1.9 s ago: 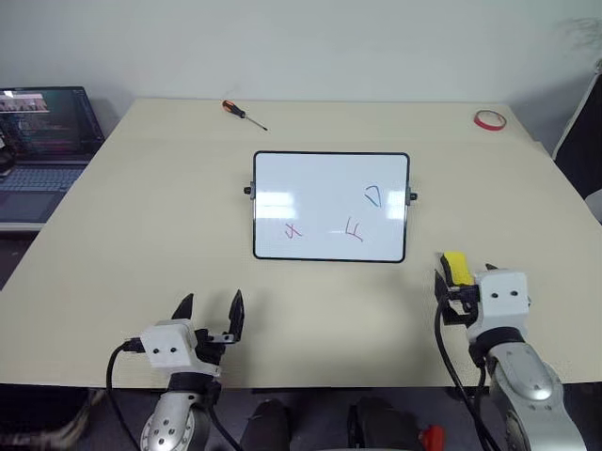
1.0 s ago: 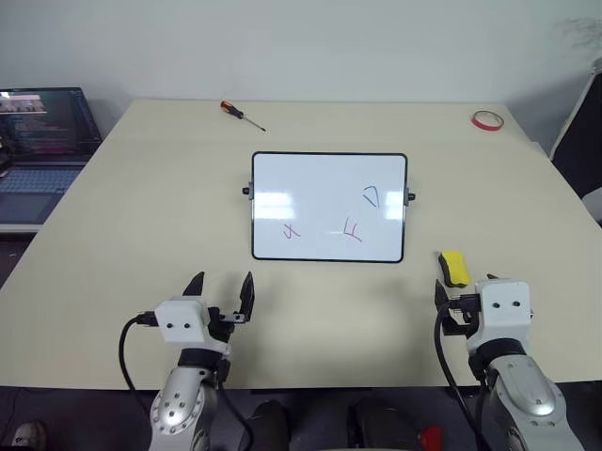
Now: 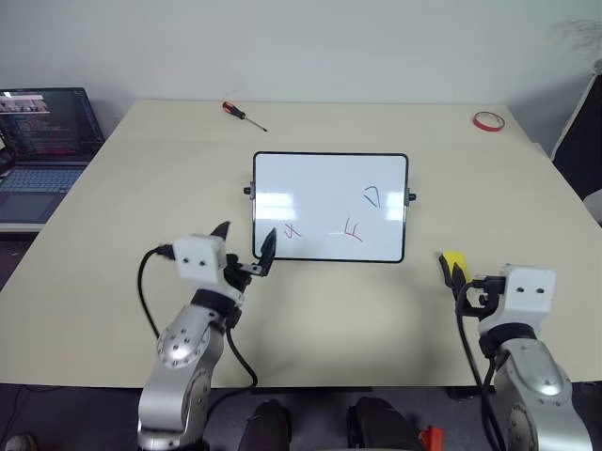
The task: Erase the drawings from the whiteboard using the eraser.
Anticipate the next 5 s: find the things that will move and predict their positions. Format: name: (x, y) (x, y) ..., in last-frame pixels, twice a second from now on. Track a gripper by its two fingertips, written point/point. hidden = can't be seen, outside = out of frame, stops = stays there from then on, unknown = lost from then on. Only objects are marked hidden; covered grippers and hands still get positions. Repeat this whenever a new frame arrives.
yellow and black eraser: (455, 269) (455, 269) (455, 269) (455, 269) (455, 269) (454, 267) (472, 228) (437, 188) (388, 180) (374, 192) (380, 212)
left gripper: (229, 222)/(275, 227) (294, 234)/(323, 257) (360, 246)/(371, 286) (373, 247)/(382, 291) (373, 244)/(384, 288) (373, 243)/(383, 287) (368, 196)/(389, 237) (318, 202)/(347, 230) (308, 203)/(339, 228) (313, 198)/(344, 224) (315, 197)/(347, 223)
right gripper: (455, 263)/(507, 264) (446, 258)/(495, 258) (436, 254)/(482, 251) (432, 258)/(475, 255) (436, 258)/(472, 256) (441, 260)/(465, 258) (458, 221)/(483, 220) (424, 182)/(448, 182) (375, 177)/(398, 176) (363, 191)/(383, 187) (369, 213)/(389, 208)

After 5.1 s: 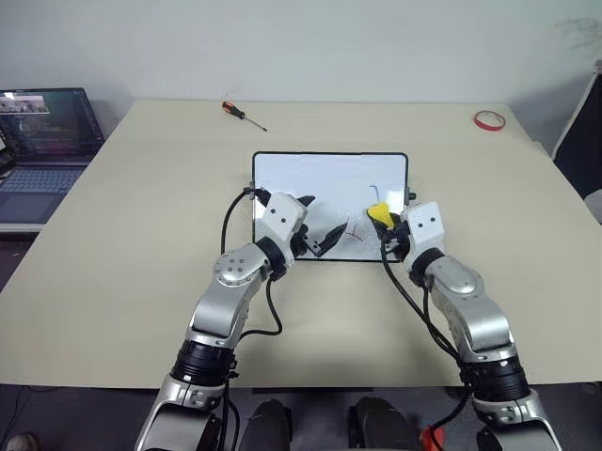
yellow and black eraser: (382, 216) (368, 188) (390, 210) (381, 201) (374, 183) (373, 217) (387, 215) (398, 244) (405, 264) (383, 258) (361, 252)
left gripper: (315, 197)/(347, 223) (319, 197)/(351, 224) (320, 197)/(351, 224) (322, 197)/(354, 224) (323, 197)/(355, 223) (322, 199)/(354, 225) (321, 210)/(352, 237) (293, 239)/(327, 263) (271, 263)/(306, 285) (270, 259)/(305, 280) (269, 254)/(305, 275)
right gripper: (371, 218)/(391, 212) (357, 190)/(377, 183) (379, 211)/(400, 206) (370, 203)/(391, 196) (363, 185)/(383, 178) (363, 220)/(382, 211) (374, 217)/(395, 210) (385, 247)/(404, 238) (393, 269)/(412, 256) (373, 263)/(388, 251) (352, 258)/(365, 245)

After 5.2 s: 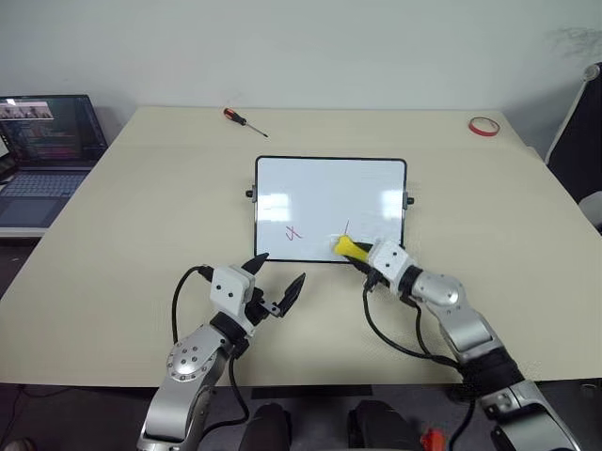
yellow and black eraser: (353, 249) (344, 252) (334, 253) (342, 242) (360, 234) (378, 226) (399, 262) (400, 259) (397, 248) (337, 223) (296, 210)
left gripper: (269, 253)/(305, 272) (270, 252)/(306, 272) (271, 250)/(307, 270) (270, 248)/(307, 267) (269, 244)/(305, 264) (267, 240)/(304, 260) (267, 241)/(304, 261) (268, 240)/(305, 260) (267, 240)/(305, 260) (263, 243)/(300, 263) (262, 246)/(300, 265)
right gripper: (344, 256)/(356, 242) (336, 259)/(347, 245) (326, 260)/(336, 245) (333, 248)/(345, 234) (349, 239)/(364, 227) (365, 230)/(384, 219) (386, 267)/(405, 255) (387, 264)/(406, 251) (384, 253)/(402, 240) (326, 230)/(340, 215) (288, 217)/(299, 202)

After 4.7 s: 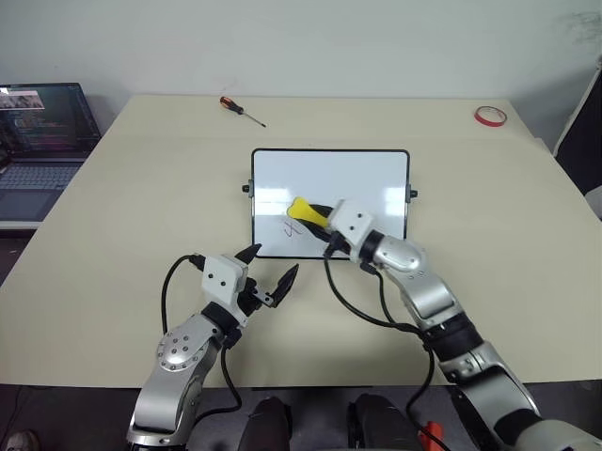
yellow and black eraser: (308, 212) (289, 208) (291, 226) (297, 233) (297, 223) (351, 209) (429, 216) (488, 254) (478, 276) stops
left gripper: (262, 244)/(298, 264) (263, 247)/(301, 266) (265, 247)/(303, 265) (265, 248)/(302, 267) (264, 248)/(301, 268) (278, 236)/(312, 262) (304, 216)/(332, 250) (357, 232)/(367, 277) (385, 252)/(387, 301) (379, 253)/(380, 302) (320, 214)/(342, 248)
right gripper: (297, 219)/(310, 204) (282, 216)/(291, 200) (287, 233)/(292, 217) (293, 241)/(298, 225) (292, 229)/(299, 214) (341, 214)/(356, 201) (415, 218)/(439, 209) (474, 252)/(498, 247) (464, 271)/(490, 267) (458, 267)/(494, 263) (465, 236)/(514, 237)

